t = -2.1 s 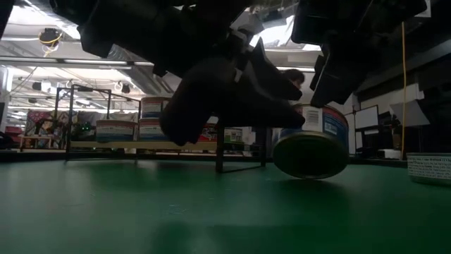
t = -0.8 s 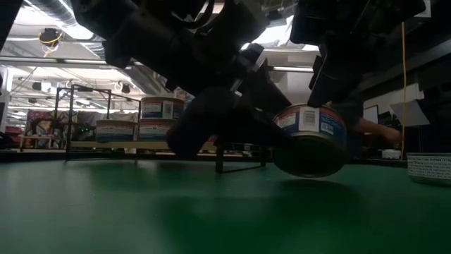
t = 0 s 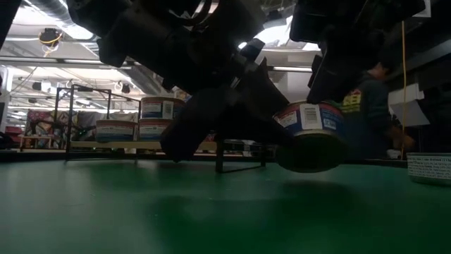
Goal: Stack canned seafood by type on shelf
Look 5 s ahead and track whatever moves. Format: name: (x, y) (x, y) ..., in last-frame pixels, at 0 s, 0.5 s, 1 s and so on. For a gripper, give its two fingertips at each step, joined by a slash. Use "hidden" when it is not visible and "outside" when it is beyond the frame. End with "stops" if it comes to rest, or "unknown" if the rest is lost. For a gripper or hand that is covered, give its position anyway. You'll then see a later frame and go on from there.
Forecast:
blue and red seafood can: (311, 137) (312, 135) (323, 111) (293, 30) (236, 7) (182, 10) (144, 40) (134, 67) (124, 94) (119, 107) (118, 111)
robot's left gripper: (298, 117)/(294, 138) (299, 117)/(294, 138) (305, 94)/(306, 111) (285, 6)/(291, 14) outside outside (129, 30)/(126, 42) (112, 77)/(109, 90) (116, 92)/(113, 104) (119, 99)/(116, 110) (117, 102)/(112, 116)
robot's right gripper: (312, 92)/(311, 94) (317, 84)/(311, 99) (314, 9)/(307, 29) outside/(306, 7) outside stops

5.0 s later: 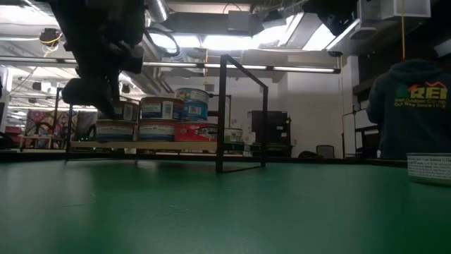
green and white tuna can: (440, 169) (440, 169) (440, 169) (440, 169) (440, 169) (440, 169) (435, 169) (430, 169) stops
robot's left gripper: (117, 102)/(112, 116) (127, 91)/(122, 105) (162, 58)/(167, 64) (233, 10)/outside (290, 27)/(311, 7) (294, 32)/(316, 11) stops
robot's right gripper: outside/(306, 0) outside/(311, 10) (364, 33)/(355, 49) outside outside outside outside outside outside outside outside

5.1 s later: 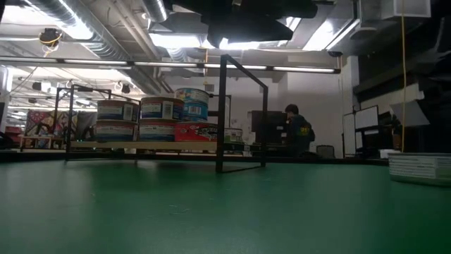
green and white tuna can: (426, 169) (416, 166) (422, 153) (426, 150) (430, 148) (428, 149) (423, 150) (416, 173) stops
robot's left gripper: (293, 32)/(316, 11) (300, 24)/(321, 0) (304, 19)/outside (305, 23)/outside (384, 22)/(429, 13) (378, 68)/(412, 73) (383, 72)/(425, 66) (374, 96)/(400, 106) (387, 91)/(408, 106) stops

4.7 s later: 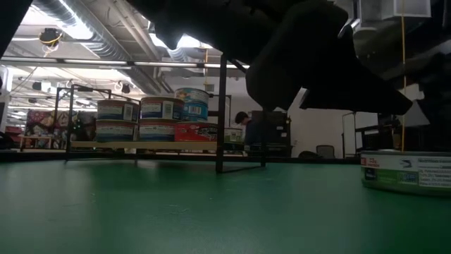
green and white tuna can: (413, 173) (412, 173) (400, 173) (401, 171) (404, 163) (406, 155) (409, 147) (407, 148) (406, 148) (407, 150) (411, 148)
robot's left gripper: (387, 92)/(408, 106) (387, 92)/(408, 105) (387, 90)/(410, 104) (388, 90)/(410, 103) (391, 87)/(415, 101) (392, 86)/(419, 96) (359, 115)/(405, 84) (343, 135)/(385, 104) (346, 133)/(388, 100) (365, 161)/(409, 124) (380, 142)/(405, 120)

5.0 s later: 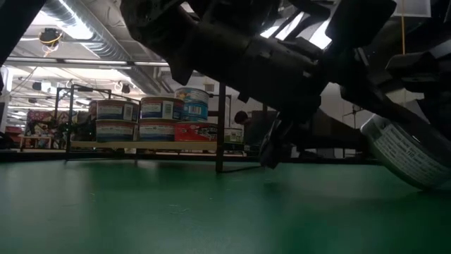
green and white tuna can: (411, 148) (412, 148) (376, 56) hidden (211, 62) (214, 84) (216, 100) (219, 105) (223, 108) (226, 110) (226, 111)
robot's left gripper: (380, 142)/(405, 120) (382, 141)/(408, 119) (346, 55)/(368, 25) outside (206, 39)/(217, 27) (206, 82)/(218, 72) (207, 94)/(217, 84) (204, 101)/(215, 92) (216, 106)/(226, 96) (215, 107)/(225, 97) (213, 109)/(227, 95)
robot's right gripper: outside outside outside/(437, 30) (352, 2)/(346, 5) (274, 24)/(273, 26) (265, 67)/(264, 70) (254, 98)/(254, 100) (252, 109)/(251, 111) stops

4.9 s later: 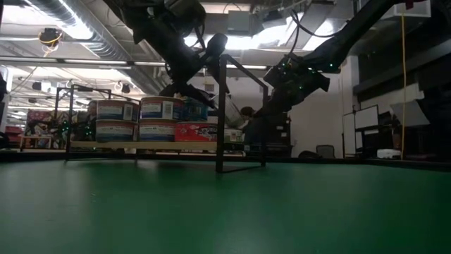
green and white tuna can: (225, 111) (226, 111) (227, 111) (226, 116) (225, 120) stops
robot's left gripper: (213, 109)/(227, 95) (211, 108)/(225, 94) (211, 107)/(224, 95) (210, 107)/(223, 95) (196, 100)/(210, 88) (173, 52)/(182, 40) (136, 33)/(137, 31) (139, 53)/(139, 53) (120, 28)/(120, 28) (118, 54)/(117, 54) (117, 58)/(117, 58)
robot's right gripper: (255, 110)/(252, 112) (258, 113)/(255, 114) (258, 113)/(255, 114) (258, 113)/(255, 114) (257, 112)/(255, 114) (264, 114)/(263, 115) (286, 78)/(286, 81) (328, 53)/(325, 60) (340, 55)/(337, 63) (341, 59)/(337, 67) (350, 57)/(346, 63)

